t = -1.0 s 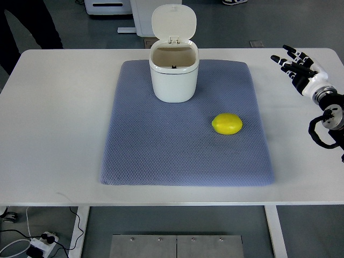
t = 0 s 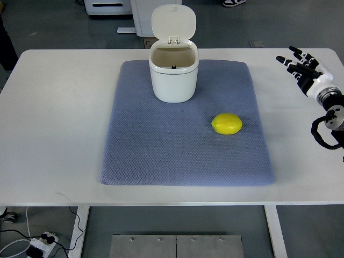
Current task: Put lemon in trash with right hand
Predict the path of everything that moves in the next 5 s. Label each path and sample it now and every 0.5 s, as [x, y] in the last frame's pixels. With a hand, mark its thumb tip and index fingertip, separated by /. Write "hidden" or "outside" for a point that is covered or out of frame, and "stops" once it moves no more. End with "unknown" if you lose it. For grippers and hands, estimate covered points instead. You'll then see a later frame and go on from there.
black and white robot hand: [289, 66]/[276, 58] [270, 61]/[257, 52] [277, 66]/[260, 58] [289, 88]/[270, 80] [260, 114]/[255, 89] [242, 128]/[242, 99] [232, 133]/[231, 105] [223, 134]/[222, 107] [222, 137]/[220, 112] [220, 133]/[217, 113] [218, 131]/[215, 112]

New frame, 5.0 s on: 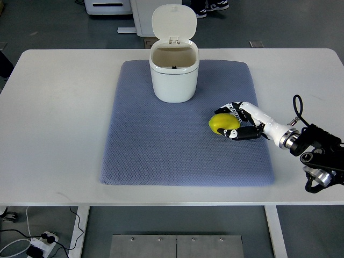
yellow lemon: [224, 124] [238, 100] [253, 66] [226, 47] [191, 43] [180, 43] [179, 44] [173, 64] hidden hidden hidden
black and white robot hand: [218, 131]/[214, 112] [231, 105]/[230, 87] [245, 71]/[246, 52] [217, 52]/[218, 32] [183, 48]/[183, 29] [171, 47]/[172, 29] [171, 47]/[172, 29] [169, 55]/[171, 29] [188, 58]/[189, 29] [222, 63]/[226, 36] [267, 73]/[276, 49]

